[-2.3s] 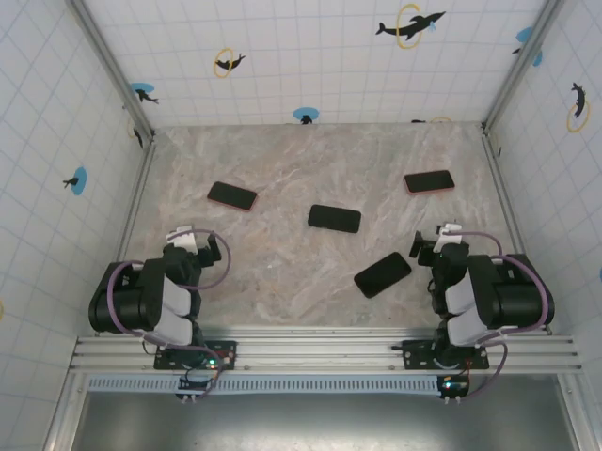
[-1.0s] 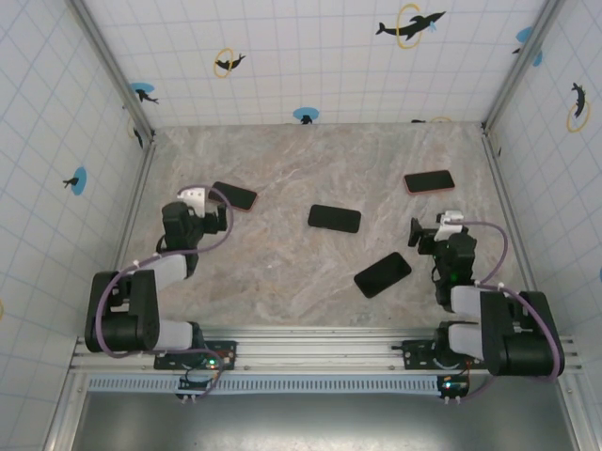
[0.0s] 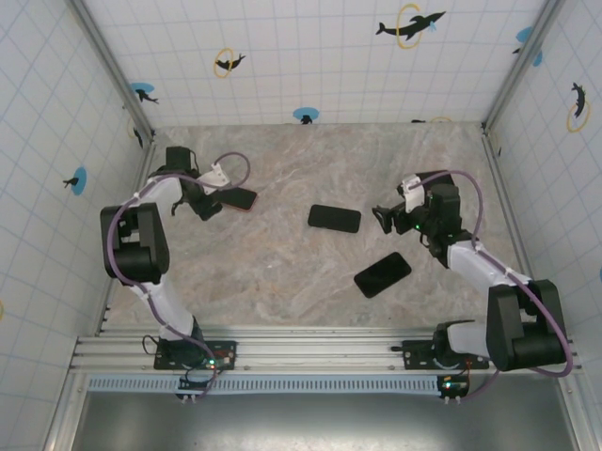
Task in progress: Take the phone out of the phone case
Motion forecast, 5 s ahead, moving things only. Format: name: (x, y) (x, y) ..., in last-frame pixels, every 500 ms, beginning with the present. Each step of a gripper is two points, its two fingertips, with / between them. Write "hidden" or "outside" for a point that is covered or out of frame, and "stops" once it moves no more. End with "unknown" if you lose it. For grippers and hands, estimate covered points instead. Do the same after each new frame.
black phone with blue edge: (232, 196) (232, 196) (232, 196) (232, 196) (232, 196) (232, 196) (232, 196) (231, 199) (230, 203) (234, 198) (247, 190)
pink phone case: (232, 197) (232, 197) (232, 197) (232, 197) (232, 197) (232, 197) (232, 197) (231, 200) (230, 204) (234, 199) (247, 191)
robot's left gripper: (203, 187)/(219, 210) (209, 185)/(224, 209) (216, 182)/(241, 197) (211, 187)/(238, 173) (217, 202)/(235, 180) (221, 207)/(235, 184) (222, 210)/(236, 187) (223, 210)/(235, 189) (223, 211)/(233, 193) (220, 206)/(232, 187) (246, 198)/(259, 178)
robot's right gripper: (373, 209)/(399, 194) (370, 208)/(397, 193) (369, 210)/(395, 195) (366, 214)/(391, 201) (366, 212)/(390, 199) (362, 207)/(385, 195) (362, 204)/(385, 193) (366, 200)/(388, 190) (359, 197)/(380, 188) (338, 198)/(358, 192) (305, 190)/(320, 188)

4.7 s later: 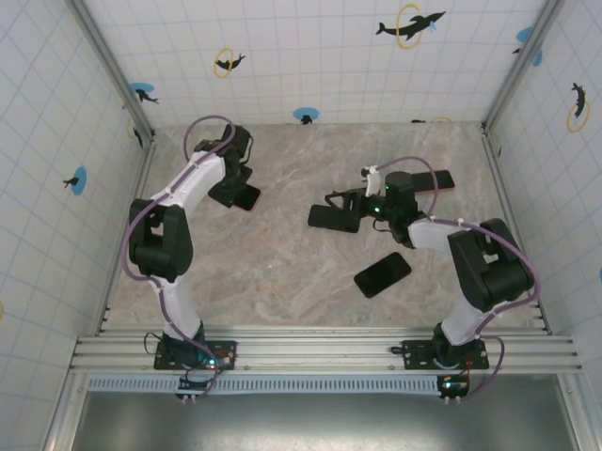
black phone with blue edge: (237, 194) (253, 188) (263, 183) (274, 185) (276, 181) (287, 158) (293, 145) (295, 142) (295, 137) (294, 131) (293, 125)
pink phone case: (237, 195) (253, 189) (263, 184) (274, 186) (276, 182) (287, 159) (293, 146) (295, 143) (295, 138) (294, 132) (293, 126)
robot's left gripper: (226, 202)/(239, 181) (252, 197)/(266, 176) (255, 192)/(268, 171) (262, 193)/(276, 172) (256, 187)/(277, 162) (259, 166)/(272, 147) (285, 145)/(288, 137) (289, 138)/(290, 136) (291, 136)/(291, 135) (285, 124)/(285, 122) (286, 121)/(286, 119)
robot's right gripper: (326, 197)/(345, 193) (294, 189)/(307, 189) (284, 189)/(290, 191) (277, 189)/(278, 190) (280, 185)/(281, 186) (294, 165)/(294, 166) (298, 153)/(298, 155) (299, 149)/(299, 151) (302, 151)/(302, 156) (306, 152)/(305, 157) (302, 147)/(302, 150)

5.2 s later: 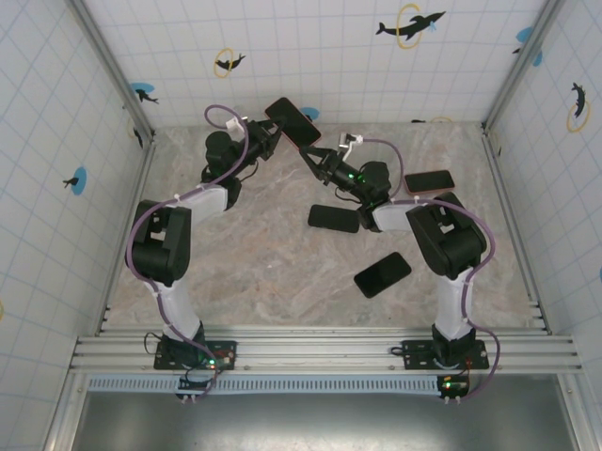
black phone with blue edge: (293, 123) (293, 124) (293, 125) (293, 126) (294, 129) (295, 137) (296, 150) (297, 158) stops
pink phone case: (293, 124) (293, 125) (293, 126) (293, 127) (294, 130) (295, 137) (296, 149) (297, 157) stops
robot's left gripper: (286, 121)/(286, 119) (287, 123)/(287, 121) (287, 123)/(287, 121) (287, 122)/(286, 120) (289, 124)/(289, 123) (291, 130)/(292, 131) (294, 146)/(294, 147) stops
robot's right gripper: (301, 147)/(301, 149) (299, 151)/(299, 152) (300, 151)/(300, 152) (299, 155)/(300, 155) (300, 159)/(303, 158) (322, 164)/(327, 159) (310, 176)/(312, 164) (306, 189)/(307, 179) stops

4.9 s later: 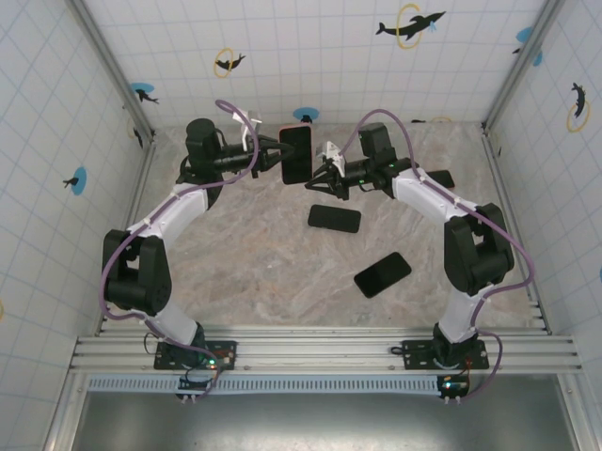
black phone with blue edge: (295, 155) (296, 155) (299, 157) (301, 158) (303, 159) (304, 160) (305, 160) (304, 158) (303, 155) (308, 164) (301, 144)
pink phone case: (295, 154) (296, 154) (299, 157) (301, 158) (303, 159) (304, 159) (305, 159) (304, 157) (303, 155) (308, 164) (301, 144)
robot's left gripper: (294, 148)/(294, 150) (295, 148)/(295, 150) (297, 150)/(298, 152) (303, 160)/(303, 161) (302, 154)/(302, 155) (302, 152)/(302, 154) (303, 152)/(303, 154) (303, 152)/(303, 153) (302, 147)/(302, 149) (303, 153)/(303, 154) (294, 136)/(295, 135)
robot's right gripper: (305, 186)/(305, 181) (304, 185)/(305, 181) (308, 181)/(308, 179) (309, 162)/(311, 157) (315, 189)/(318, 176) (312, 192)/(313, 184) (311, 190)/(312, 186) (310, 190)/(311, 187) (310, 175)/(310, 172) (316, 155)/(318, 152) (332, 156)/(336, 153)

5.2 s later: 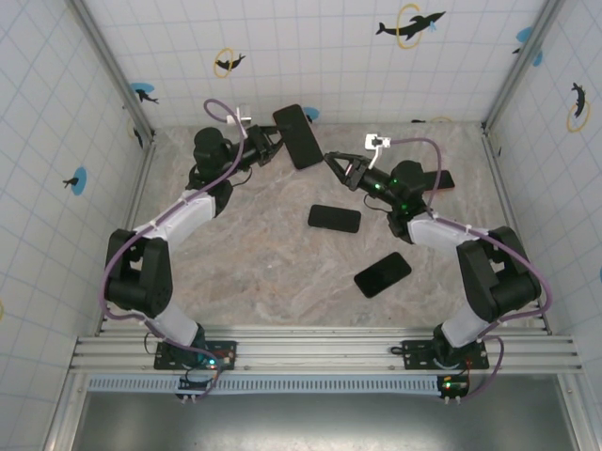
black phone with blue edge: (298, 136) (300, 134) (302, 133) (303, 134) (302, 137) (305, 137) (311, 136) stops
pink phone case: (298, 136) (300, 134) (302, 134) (303, 135) (302, 138) (305, 139) (311, 139) (314, 139) stops
robot's left gripper: (292, 130)/(292, 129) (294, 127)/(294, 125) (297, 127)/(297, 126) (297, 128)/(297, 126) (297, 133)/(297, 129) (297, 144)/(298, 134) (294, 167)/(296, 154) (309, 170)/(309, 155) (315, 164)/(312, 151) (317, 161)/(314, 150) (318, 157)/(315, 148)
robot's right gripper: (326, 154)/(330, 154) (327, 155)/(330, 155) (323, 150)/(325, 152) stops

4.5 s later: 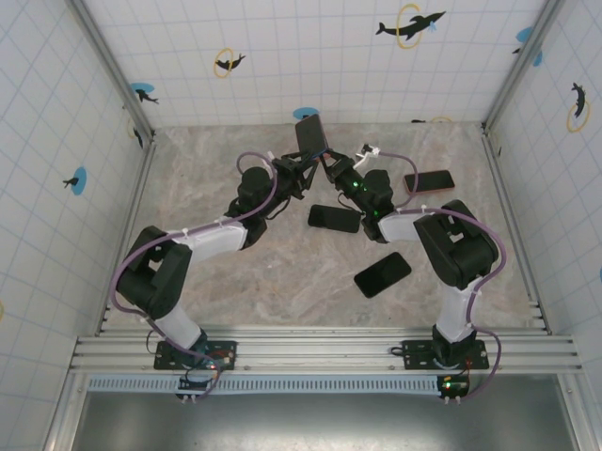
black phone with blue edge: (311, 137) (313, 138) (315, 139) (314, 138) (314, 138) (307, 144) (262, 154) (243, 170) (225, 186) (213, 197) (212, 201)
pink phone case: (312, 140) (315, 142) (317, 143) (315, 143) (318, 146) (323, 147) (317, 150) (305, 155) (293, 161) (282, 165) (276, 167)
robot's left gripper: (317, 161)/(314, 150) (318, 157)/(315, 148) (317, 157)/(313, 148) (314, 152)/(312, 150) (314, 147)/(313, 145) (312, 154)/(311, 152) (257, 166)/(257, 164) (224, 187)/(224, 185) (213, 201)/(213, 200) (210, 207)/(210, 205) (207, 212)/(208, 206)
robot's right gripper: (320, 148)/(320, 149) (320, 149)/(321, 150) (322, 152)/(323, 153) (321, 152)/(322, 153) (324, 157)/(326, 158) (332, 157)/(333, 158) (323, 162)/(324, 163) (305, 173)/(306, 174) (296, 173)/(297, 174) (292, 175)/(293, 176) (283, 177)/(284, 178)

